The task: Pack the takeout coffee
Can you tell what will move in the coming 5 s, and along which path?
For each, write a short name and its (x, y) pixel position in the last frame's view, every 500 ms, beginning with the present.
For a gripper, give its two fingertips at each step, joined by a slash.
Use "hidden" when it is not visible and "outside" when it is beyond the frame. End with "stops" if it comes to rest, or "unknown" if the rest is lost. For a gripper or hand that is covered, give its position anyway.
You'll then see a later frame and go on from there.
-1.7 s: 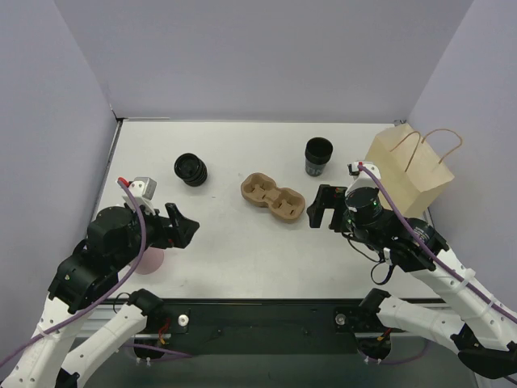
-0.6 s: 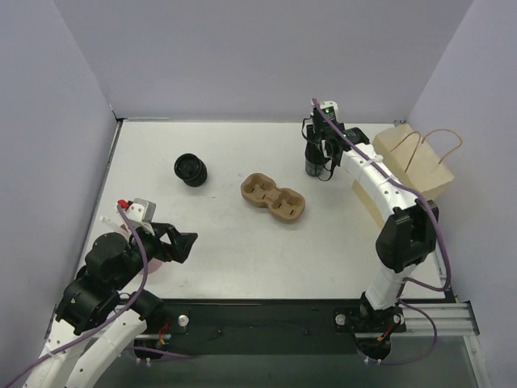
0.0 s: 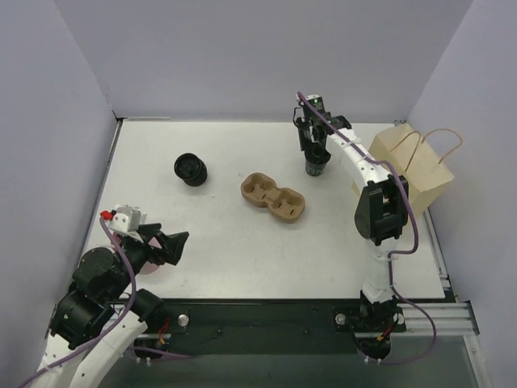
right gripper: (311, 151)/(317, 153) (312, 151)/(318, 152) (313, 151)/(319, 152) (314, 150)/(320, 151) (315, 150)/(320, 151) (318, 150)/(323, 150) (319, 149)/(324, 150) stops

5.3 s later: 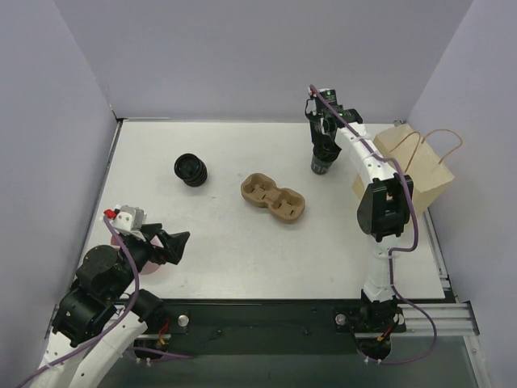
dark coffee cup: (325, 152) (323, 148) (297, 153) (279, 210) (279, 238) (288, 252) (294, 263) (291, 261) (271, 245) (267, 247) (266, 248)
left gripper: (190, 233)/(189, 236) (191, 233)/(190, 236) (191, 233)/(190, 236) (189, 232)/(188, 236) (186, 230)/(185, 233) (185, 229)/(184, 232) (185, 229)/(184, 232) (185, 229)/(184, 232) (186, 229)/(185, 232) (191, 205)/(191, 211) (191, 175)/(198, 177)
right gripper: (322, 145)/(326, 145) (319, 140)/(324, 141) (302, 146)/(305, 149) (279, 204)/(283, 207) (273, 234)/(276, 238) (279, 248)/(281, 252) (283, 261)/(285, 265) (281, 260)/(282, 264) (270, 247)/(275, 248) (268, 246)/(274, 247) (277, 240)/(282, 243)

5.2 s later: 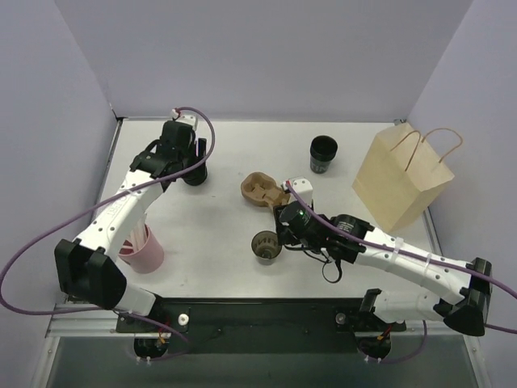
black cup lid: (187, 166) (188, 166) (189, 166) (188, 165) (188, 165) (188, 165) (188, 165) (187, 163) (187, 157) (217, 173) (226, 184)
left gripper: (191, 165)/(200, 165) (189, 167)/(202, 167) (190, 167)/(199, 167) (190, 165)/(196, 165) (190, 163)/(195, 163) (189, 164)/(196, 164) (190, 164)/(196, 164) (190, 163)/(195, 163) (190, 155)/(195, 155) (222, 169)/(222, 172) (227, 180)/(226, 183)
right gripper: (280, 238)/(285, 242) (282, 241)/(287, 245) (283, 242)/(288, 247) (282, 243)/(287, 247) (282, 243)/(287, 247) (282, 243)/(287, 247) (283, 242)/(288, 247) (283, 242)/(288, 246) (279, 224)/(283, 239) (268, 208)/(255, 218) (242, 208)/(233, 222)

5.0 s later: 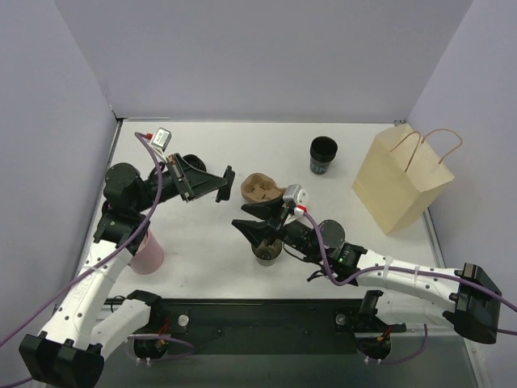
black cup lid: (226, 184) (227, 187) (226, 188) (234, 192) (257, 214) (269, 243) (269, 246) stops
left gripper: (227, 180)/(226, 183) (226, 183)/(225, 187) (226, 185)/(225, 188) (227, 184)/(226, 188) (211, 191)/(210, 195) (185, 212)/(184, 215) (173, 213)/(172, 216) (170, 214)/(169, 217) (172, 215)/(171, 218) (178, 217)/(178, 221) (204, 226)/(203, 229)
right gripper: (242, 208)/(232, 222) (234, 197)/(224, 213) (227, 199)/(219, 210) (232, 203)/(229, 207) (256, 219)/(256, 223) (267, 240)/(271, 244) (266, 246)/(271, 246) (264, 245)/(271, 244) (258, 247)/(269, 244) (256, 247)/(269, 242) (270, 238)/(274, 237)

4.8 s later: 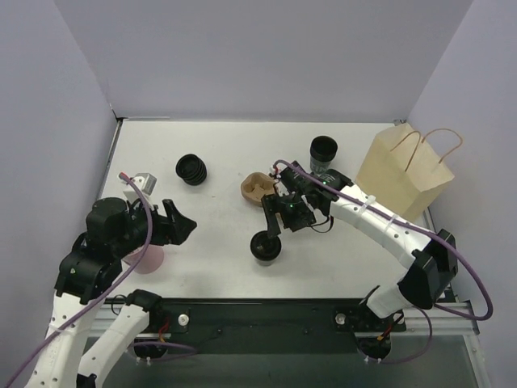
left gripper: (197, 223)/(196, 226) (219, 231)/(219, 235) (237, 238)/(237, 241) (243, 240)/(243, 244) (246, 241)/(245, 245) (247, 241)/(246, 244) (248, 238)/(247, 242) (251, 243)/(250, 247) (253, 242)/(253, 246) stops
right gripper: (271, 237)/(275, 235) (267, 241)/(272, 241) (264, 245)/(269, 245) (262, 245)/(266, 246) (260, 242)/(263, 245) (263, 241)/(265, 244) (260, 240)/(261, 243) (259, 242)/(260, 246) (269, 242)/(269, 245) (279, 242)/(279, 245) (279, 239)/(280, 242)

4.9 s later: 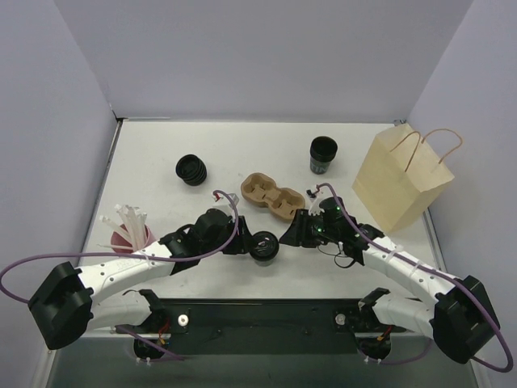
left gripper: (256, 241)/(255, 245) (259, 240)/(258, 244) (262, 239)/(261, 243) (267, 237)/(266, 241) (268, 236)/(267, 240) (269, 236)/(268, 240) (269, 236)/(268, 241) (268, 237)/(267, 241) (265, 240)/(264, 244) stops
right gripper: (279, 239)/(280, 242) (278, 237)/(279, 240) (279, 239)/(279, 242) (287, 235)/(287, 238) (284, 234)/(284, 238) (281, 230)/(282, 233) (283, 231)/(283, 234) (281, 232)/(282, 235) (278, 218)/(280, 221) (274, 233)/(275, 237) (270, 237)/(271, 241)

